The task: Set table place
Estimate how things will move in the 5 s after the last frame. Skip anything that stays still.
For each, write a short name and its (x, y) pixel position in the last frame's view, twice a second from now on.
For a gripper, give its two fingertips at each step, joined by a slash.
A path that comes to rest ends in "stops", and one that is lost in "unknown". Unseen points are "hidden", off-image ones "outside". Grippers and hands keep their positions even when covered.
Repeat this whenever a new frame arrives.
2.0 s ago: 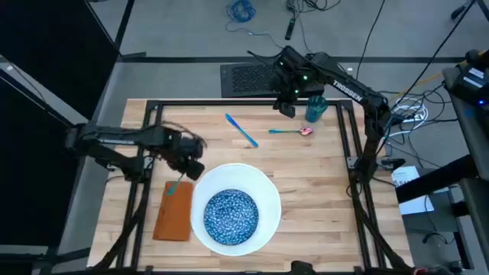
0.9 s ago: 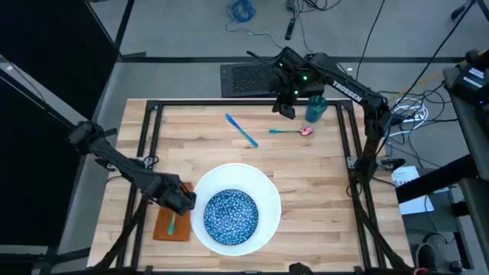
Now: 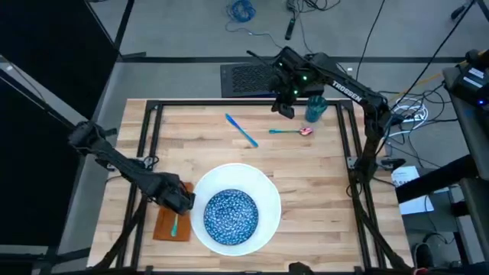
blue metal knife: (241, 131) (241, 131) (241, 131) (241, 131) (241, 131) (241, 131) (241, 131) (242, 131) (243, 131) (245, 134) (254, 141)
left gripper: (184, 204)/(173, 202) (188, 180)/(175, 177) (203, 148)/(195, 142) (215, 120)/(211, 112) (215, 112)/(211, 105) (217, 112)/(212, 105) stops
right gripper: (269, 89)/(272, 82) (271, 86)/(274, 79) (281, 89)/(284, 81) (285, 93)/(289, 85) (267, 106)/(270, 98) (257, 123)/(253, 114) (254, 131)/(248, 123) (253, 136)/(248, 129) (252, 137)/(249, 132) (254, 139)/(251, 136) (259, 145)/(256, 143)

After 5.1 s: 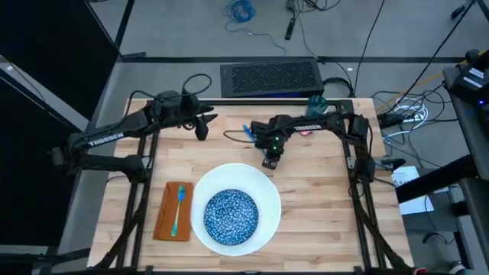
blue metal knife: (256, 143) (264, 154) stops
right gripper: (261, 147)/(258, 144) (267, 157)/(264, 155) (271, 158)/(262, 156) (264, 151)/(257, 147) (263, 150)/(256, 145) (262, 149)/(255, 144) (261, 148)/(253, 143) (260, 146)/(252, 142) stops

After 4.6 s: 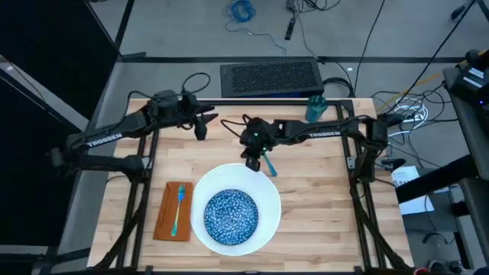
left gripper: (219, 114)/(215, 108) (219, 119)/(216, 113) (219, 124)/(217, 118) (217, 129)/(215, 123) (212, 133)/(210, 126) stops
right gripper: (259, 144)/(251, 141) (259, 144)/(251, 141) (260, 144)/(251, 141) (260, 144)/(251, 142) (260, 144)/(251, 143) (261, 139)/(251, 141) (263, 141)/(253, 144) (264, 144)/(254, 147) (264, 147)/(256, 150) (264, 150)/(260, 151) (266, 152)/(263, 154)

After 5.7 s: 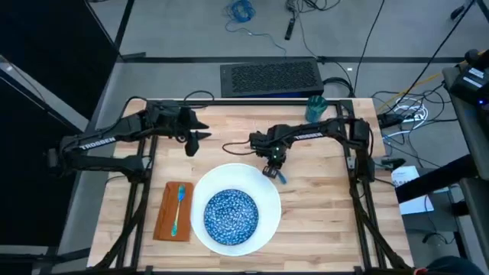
blue metal knife: (273, 163) (277, 177) (282, 191) (287, 205) (287, 210) stops
right gripper: (270, 156)/(267, 157) (276, 170)/(272, 171) (282, 184)/(278, 185) (288, 199)/(283, 199) (289, 204)/(283, 205) (287, 188)/(282, 187) (282, 142)/(277, 136) (284, 132)/(280, 123) (287, 131)/(286, 121) (289, 132)/(288, 121) (289, 134)/(289, 124)

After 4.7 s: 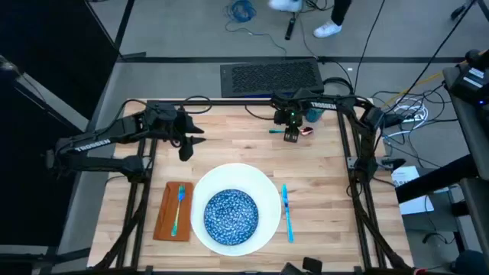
iridescent metal spoon: (291, 131) (291, 131) (291, 131) (291, 132) (290, 133) (287, 138) (284, 155) (305, 189) (322, 210) (312, 214) (309, 216)
left gripper: (206, 140)/(205, 132) (206, 140)/(205, 132) (206, 140)/(205, 132) (206, 140)/(204, 132) (205, 141)/(204, 133) (205, 141)/(203, 133) (206, 139)/(205, 132) (210, 134)/(208, 127) (213, 130)/(210, 123) stops
right gripper: (289, 133)/(288, 122) (290, 135)/(289, 125) (290, 135)/(289, 127) (289, 134)/(290, 129) (289, 135)/(290, 131) (285, 140)/(286, 136) (283, 156)/(283, 153) (306, 190)/(303, 188) (324, 210)/(320, 211) (315, 215)/(310, 216) (311, 217)/(306, 218)

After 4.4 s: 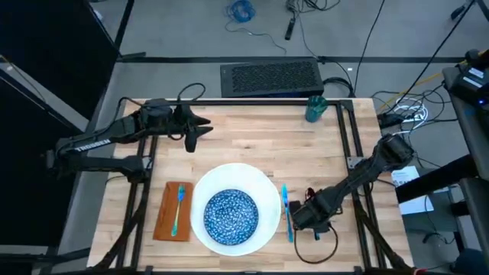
iridescent metal spoon: (313, 214) (309, 216) (306, 217) stops
left gripper: (214, 128)/(212, 121) (214, 129)/(212, 122) (213, 130)/(212, 123) (213, 130)/(212, 123) (214, 134)/(212, 126) (214, 136)/(213, 129) (213, 139)/(213, 131) (212, 142)/(212, 134) stops
right gripper: (316, 215)/(311, 215) (312, 216)/(307, 217) (308, 218)/(303, 219) (307, 219)/(299, 220) (306, 215)/(297, 214) (306, 218)/(296, 218) (307, 222)/(297, 222) (308, 225)/(298, 226) (309, 228)/(300, 229) stops

